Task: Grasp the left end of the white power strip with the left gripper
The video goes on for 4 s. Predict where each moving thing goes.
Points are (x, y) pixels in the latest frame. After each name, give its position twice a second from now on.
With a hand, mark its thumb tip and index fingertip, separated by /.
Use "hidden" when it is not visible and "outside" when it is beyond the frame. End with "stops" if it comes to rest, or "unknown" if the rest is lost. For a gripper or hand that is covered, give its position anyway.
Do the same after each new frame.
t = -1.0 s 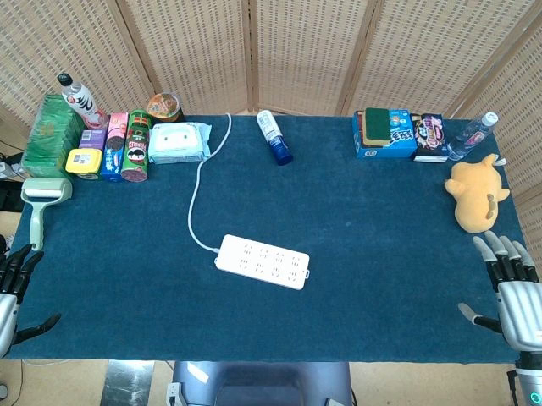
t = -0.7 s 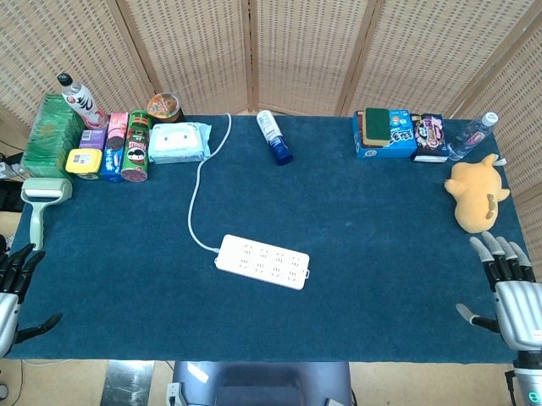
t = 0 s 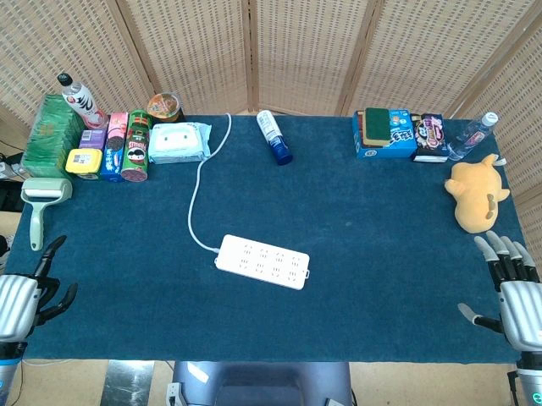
left robot hand: (76, 284)/(65, 237) (134, 270)/(138, 241) (184, 267)/(193, 246) (209, 271)/(220, 251) (218, 271)/(228, 252) (225, 269)/(234, 252) (224, 267)/(233, 251) (226, 269)/(235, 252) (222, 261)/(230, 241)

